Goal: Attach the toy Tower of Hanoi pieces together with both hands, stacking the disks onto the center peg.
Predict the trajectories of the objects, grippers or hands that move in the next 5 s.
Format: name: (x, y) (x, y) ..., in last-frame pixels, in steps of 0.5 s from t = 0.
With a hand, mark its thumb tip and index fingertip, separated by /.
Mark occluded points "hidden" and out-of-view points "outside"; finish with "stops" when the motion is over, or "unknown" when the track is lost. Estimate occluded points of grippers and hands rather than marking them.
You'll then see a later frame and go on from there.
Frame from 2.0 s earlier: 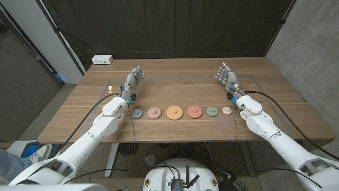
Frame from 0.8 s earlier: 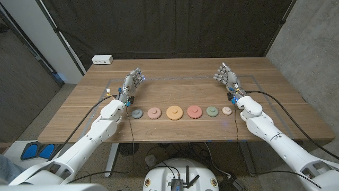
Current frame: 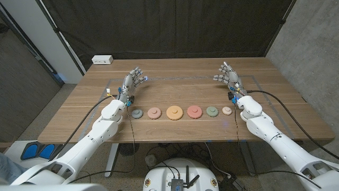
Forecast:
left robot hand: (138, 67)/(140, 70) (138, 68)/(140, 70) (138, 69)/(140, 71) (139, 70)/(140, 71) (141, 71)/(140, 71) (143, 73)/(142, 72) (145, 74)/(140, 70) (145, 74)/(139, 67) (147, 73)/(140, 65) (148, 74)/(140, 65) (147, 76)/(139, 66)
right robot hand: (225, 62)/(221, 66) (225, 62)/(221, 66) (224, 63)/(222, 66) (222, 65)/(221, 67) (221, 67)/(222, 67) (219, 69)/(222, 68) (218, 71)/(224, 66) (217, 72)/(225, 65) (218, 72)/(226, 63) (218, 73)/(225, 62) (216, 76)/(224, 63)

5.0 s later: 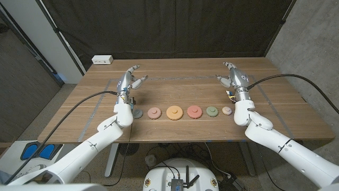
left robot hand: (147, 76)/(139, 66) (147, 79)/(139, 68) (147, 81)/(140, 69) (147, 81)/(142, 70) (147, 82)/(143, 71) (147, 83)/(144, 73) stops
right robot hand: (216, 76)/(224, 63) (216, 79)/(222, 65) (216, 81)/(221, 68) (215, 82)/(220, 70) (215, 84)/(220, 71) (215, 84)/(219, 73) (215, 85)/(219, 75) (215, 88)/(219, 77) (216, 90)/(220, 79) (218, 93)/(222, 81) (220, 96)/(224, 84)

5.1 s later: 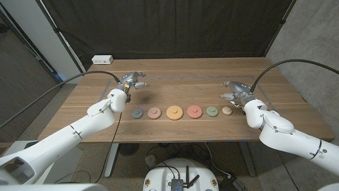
right robot hand: (220, 96)/(224, 84) (220, 99)/(224, 86) (220, 102)/(223, 89) (220, 105)/(222, 91) (218, 107)/(219, 94) (215, 108)/(217, 94) (211, 109)/(212, 94) (207, 110)/(208, 94) (202, 110)/(204, 94) (198, 111)/(200, 94) (196, 112)/(197, 95)

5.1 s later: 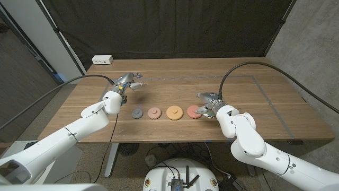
right robot hand: (195, 112)/(197, 95) (193, 112)/(194, 97) (193, 114)/(194, 99) (192, 116)/(194, 101) (192, 117)/(194, 102) (193, 118)/(195, 104) stops

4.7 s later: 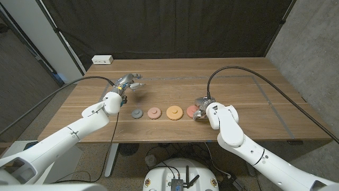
coral red disk: (194, 111) (194, 112) (194, 110) (192, 109) (190, 108) (187, 107) (182, 107) (177, 107) (174, 107) stops
right robot hand: (193, 118)/(195, 105) (194, 119)/(195, 105) (194, 117)/(195, 103) (192, 116)/(194, 102) (191, 115)/(192, 101) (189, 114)/(189, 100) (184, 114)/(183, 100) (179, 114)/(178, 100) (176, 114)/(175, 100) stops

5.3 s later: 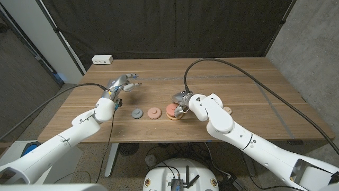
right robot hand: (175, 116)/(174, 102) (176, 117)/(175, 103) (176, 117)/(175, 104) (177, 118)/(175, 104) (178, 118)/(176, 104) (179, 118)/(176, 104) (180, 117)/(177, 103) (183, 115)/(181, 100) (187, 111)/(186, 96) (191, 108)/(190, 93) (193, 107)/(193, 92)

